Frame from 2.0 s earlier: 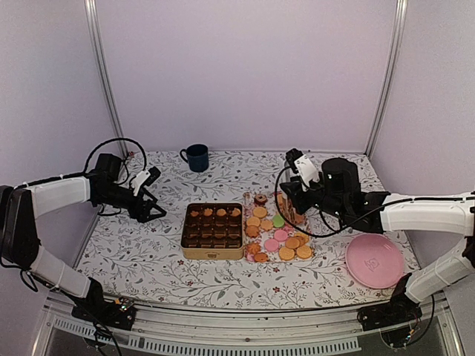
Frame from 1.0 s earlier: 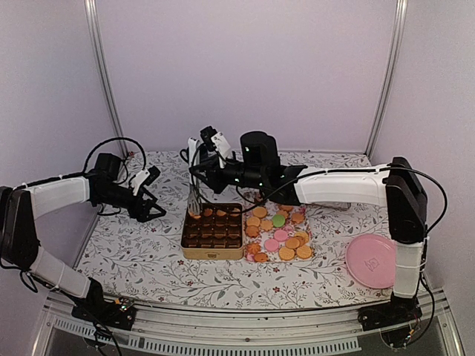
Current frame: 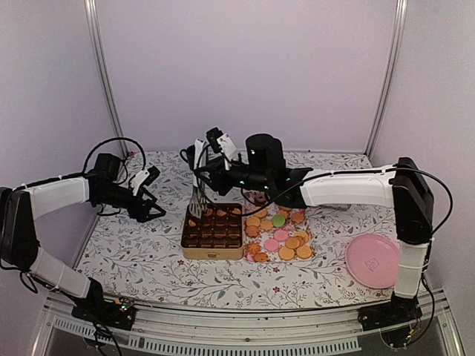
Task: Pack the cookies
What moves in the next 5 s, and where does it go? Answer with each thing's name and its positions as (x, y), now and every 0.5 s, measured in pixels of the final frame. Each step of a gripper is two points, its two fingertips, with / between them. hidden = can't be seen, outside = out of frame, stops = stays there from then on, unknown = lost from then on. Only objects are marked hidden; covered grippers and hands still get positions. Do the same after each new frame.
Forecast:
white-handled metal tongs: (198, 179) (242, 187) (280, 193) (283, 202) (286, 210) (280, 193) (274, 174) (276, 192) (280, 212) (278, 210) (274, 205)
robot's right gripper: (195, 173)/(201, 167) (250, 183)/(257, 178) (277, 186)/(285, 181) (281, 195)/(290, 190) (282, 200)/(293, 195) (285, 202)/(293, 198) (271, 170)/(278, 166) (272, 194)/(282, 189) (274, 204)/(286, 198) (274, 203)/(286, 198) (273, 196)/(285, 192)

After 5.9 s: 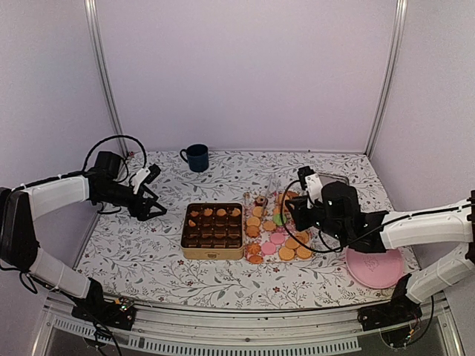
white-handled metal tongs: (269, 196) (268, 197) (280, 199) (271, 192) (272, 193) (276, 195) (267, 178) (242, 146) (221, 129) (208, 128) (203, 132)
robot's left gripper: (158, 199)/(166, 212) (160, 200)/(168, 213) (160, 200)/(168, 213) (160, 200)/(168, 213) (159, 200)/(167, 213) (159, 200)/(167, 213) (166, 191)/(173, 205) (201, 168)/(197, 175) (205, 175)/(192, 173) (203, 172)/(195, 171) (198, 169)/(198, 169)
robot's right gripper: (286, 202)/(293, 199) (270, 193)/(277, 192) (272, 201)/(277, 201) (271, 191)/(280, 190) (275, 199)/(283, 197) (279, 202)/(281, 201) (279, 191)/(280, 191) (247, 152)/(247, 152) (222, 139)/(222, 139) (209, 142)/(209, 142) (203, 143)/(207, 142)

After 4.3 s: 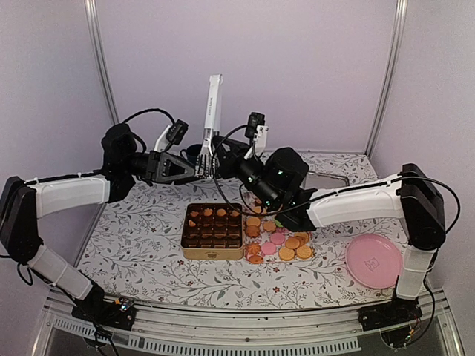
white-handled metal tongs: (212, 127) (201, 132) (208, 124) (216, 143) (225, 170) (230, 183) (231, 184) (231, 184) (239, 185) (265, 192) (287, 205)
robot's left gripper: (204, 174)/(196, 172) (199, 170)/(198, 170) (203, 163)/(203, 163) (209, 201)/(209, 201) (207, 218)/(207, 218) (206, 219)/(206, 219) (206, 218)/(206, 218) (208, 217)/(208, 217) (209, 207)/(209, 214) (195, 190)/(198, 208) (187, 190)/(191, 207)
robot's right gripper: (214, 139)/(214, 139) (205, 143)/(205, 143) (210, 158)/(232, 148) (240, 167)/(249, 150) (236, 180)/(239, 162) (234, 177)/(234, 163) (229, 184)/(230, 175) (224, 183)/(226, 174) (230, 183)/(233, 176) (258, 189)/(264, 183) (278, 203)/(287, 198)

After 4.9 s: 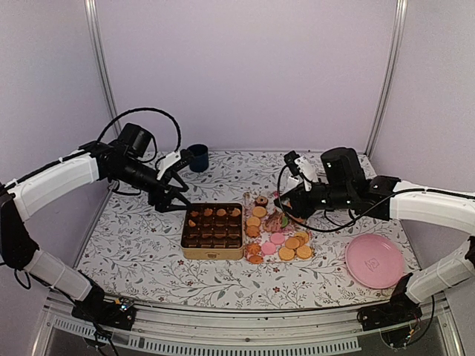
white-handled metal tongs: (286, 204) (291, 209) (283, 211) (275, 212) (274, 215) (272, 218) (270, 220) hidden (270, 199) (255, 188) (241, 186)
robot's left gripper: (187, 190)/(191, 207) (186, 191)/(190, 208) (185, 191)/(189, 208) (185, 192)/(188, 208) (184, 193)/(187, 210) (184, 194)/(187, 210) (184, 195)/(187, 211) (185, 194)/(188, 210) (194, 199)/(195, 215) (221, 208)/(215, 222) (220, 210)/(215, 221)
robot's right gripper: (275, 202)/(283, 197) (280, 204)/(291, 201) (274, 204)/(287, 204) (265, 203)/(282, 205) (271, 203)/(288, 206) (270, 197)/(286, 199) (271, 199)/(284, 200) (269, 200)/(281, 200) (272, 192)/(283, 192) (252, 165)/(262, 166) (240, 165)/(248, 164)

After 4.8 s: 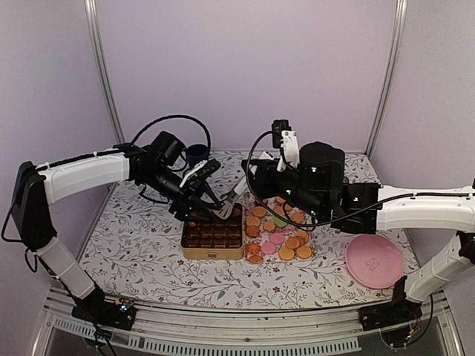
white-handled metal tongs: (242, 185) (240, 188) (236, 191) (233, 193) (232, 191) (231, 186) (231, 179) (231, 178) (231, 179) (232, 184) (245, 191)
robot's left gripper: (221, 209)/(215, 221) (215, 206)/(208, 224) (212, 206)/(208, 222) (211, 212)/(208, 221) (212, 217)/(211, 221) (212, 221)/(212, 221) (214, 218)/(214, 218) (213, 219)/(213, 219) (212, 221)/(212, 221) (210, 225)/(210, 225) (213, 218)/(211, 225)
robot's right gripper: (241, 165)/(251, 164) (239, 166)/(248, 165) (232, 172)/(241, 170) (232, 171)/(241, 169) (224, 170)/(234, 168) (217, 171)/(245, 166) (226, 184)/(243, 177) (227, 175)/(236, 169) (223, 172)/(227, 165) (227, 181)/(229, 177) (235, 182)/(238, 179)

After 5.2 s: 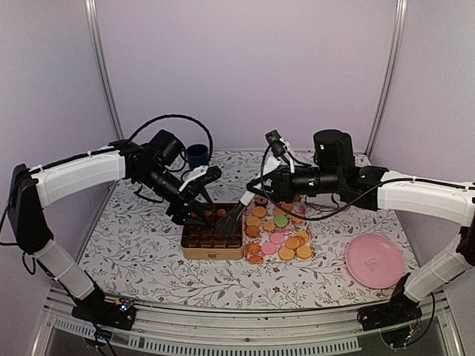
white-handled metal tongs: (250, 194) (272, 195) (294, 195) (294, 197) (292, 200) (293, 199) (294, 197) (295, 200) (296, 200) (296, 198) (295, 195)
robot's left gripper: (214, 209)/(210, 226) (198, 192)/(198, 209) (187, 192)/(189, 208) (186, 193)/(188, 209) (185, 192)/(188, 208) (185, 192)/(188, 208) (184, 191)/(186, 206) stops
robot's right gripper: (248, 187)/(252, 184) (287, 181)/(296, 178) (291, 181)/(302, 179) (286, 186)/(297, 184) (287, 192)/(297, 190) (289, 188)/(297, 187) (289, 186)/(296, 185) (291, 190)/(297, 189) (292, 188)/(302, 187) (288, 186)/(298, 185) (289, 186)/(296, 186)

